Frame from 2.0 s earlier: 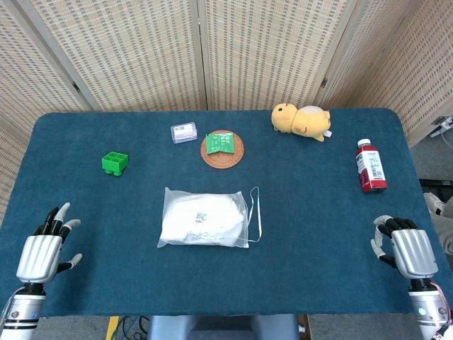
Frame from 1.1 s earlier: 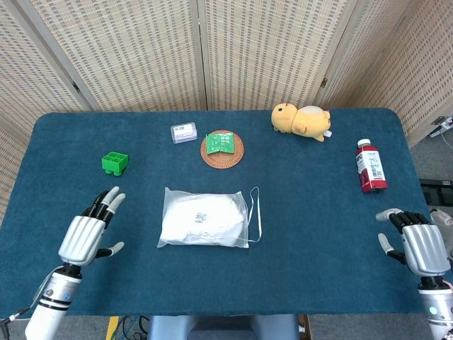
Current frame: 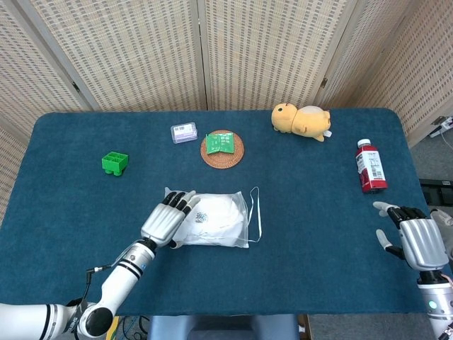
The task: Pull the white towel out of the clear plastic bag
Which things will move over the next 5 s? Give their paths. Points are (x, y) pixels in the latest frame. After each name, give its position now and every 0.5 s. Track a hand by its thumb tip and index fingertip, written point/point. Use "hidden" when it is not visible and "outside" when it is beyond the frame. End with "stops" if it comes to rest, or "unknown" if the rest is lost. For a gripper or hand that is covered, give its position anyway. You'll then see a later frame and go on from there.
clear plastic bag: (205, 219) (205, 219) (205, 219) (205, 219) (206, 218) (209, 221) (218, 224) (220, 225) (225, 228) stops
white towel: (203, 219) (203, 219) (204, 219) (205, 219) (206, 218) (210, 220) (220, 224) (222, 225) (227, 228) stops
left hand: (181, 244)/(199, 198) (186, 242)/(205, 200) (187, 241)/(205, 201) (190, 238)/(203, 205) (196, 233)/(208, 205) (198, 235)/(209, 208) (203, 239)/(217, 211) (204, 240)/(218, 212) (208, 244)/(223, 215) stops
right hand: (378, 231)/(374, 204) (376, 232)/(372, 205) (375, 234)/(371, 207) (373, 235)/(368, 208) (368, 235)/(363, 208) (360, 230)/(356, 203) (327, 222)/(329, 183) (290, 222)/(289, 176) (271, 223)/(266, 178) (268, 228)/(256, 180) (263, 228)/(243, 182)

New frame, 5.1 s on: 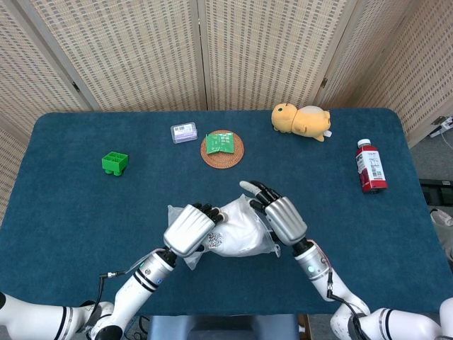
clear plastic bag: (225, 231) (217, 227) (207, 223) (217, 222) (229, 218) (234, 216) (238, 215) (239, 214) stops
white towel: (227, 231) (219, 227) (210, 223) (217, 220) (229, 217) (234, 216) (238, 215) (239, 213) stops
left hand: (208, 244)/(225, 217) (199, 245)/(216, 211) (185, 244)/(204, 197) (182, 243)/(200, 199) (185, 246)/(205, 211) (187, 251)/(204, 225) (190, 256)/(204, 236) (199, 254)/(208, 240) (206, 250)/(213, 241) (209, 248)/(216, 239) (212, 247)/(219, 238)
right hand: (262, 228)/(241, 183) (251, 223)/(231, 181) (236, 220)/(218, 178) (241, 216)/(228, 175) (257, 210)/(245, 171) (265, 209)/(253, 171) (271, 208)/(260, 171) (273, 206)/(263, 170) stops

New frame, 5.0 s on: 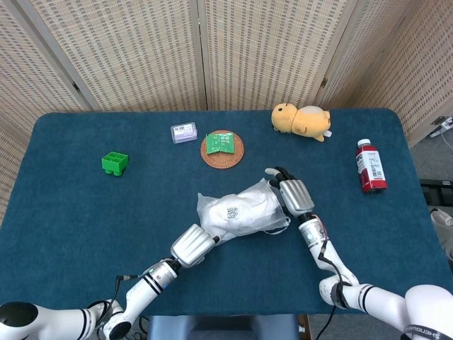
clear plastic bag: (241, 213) (241, 213) (241, 213) (241, 213) (241, 214) (241, 214) (241, 213) (242, 213) (242, 213) (242, 213) (234, 207)
left hand: (212, 247)/(219, 238) (212, 246)/(218, 238) (210, 246)/(217, 238) (211, 246)/(217, 238) (212, 246)/(218, 236) (213, 245)/(219, 236) (213, 245)/(219, 236) (212, 245)/(218, 237) (211, 246)/(217, 238) (207, 245)/(213, 237) (191, 235)/(197, 226)
right hand: (275, 205)/(266, 170) (275, 206)/(266, 171) (275, 206)/(265, 171) (275, 206)/(265, 171) (274, 208)/(264, 173) (274, 208)/(263, 174) (274, 208)/(264, 174) (274, 207)/(265, 173) (275, 206)/(266, 172) (278, 205)/(270, 170) (285, 196)/(279, 158)

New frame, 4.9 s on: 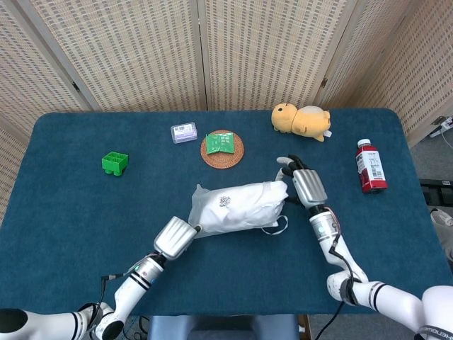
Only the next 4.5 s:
clear plastic bag: (236, 208) (216, 205) (189, 205) (173, 204) (166, 204) (167, 201) stops
white towel: (243, 206) (252, 198) (266, 193) (273, 188) (266, 190) (259, 197) stops
left hand: (194, 236)/(200, 227) (171, 229)/(176, 220) (145, 226)/(149, 215) (129, 223)/(132, 213) (121, 224)/(124, 213) (122, 233)/(130, 197) (120, 231)/(125, 191) (95, 220)/(93, 186) (61, 233)/(58, 200) (60, 247)/(58, 214)
right hand: (284, 198)/(277, 160) (294, 188)/(288, 147) (301, 182)/(296, 139) (309, 176)/(305, 130) (295, 179)/(289, 133) (268, 185)/(266, 143) (275, 188)/(273, 140) (310, 208)/(307, 162) (337, 228)/(335, 185) (356, 241)/(357, 198)

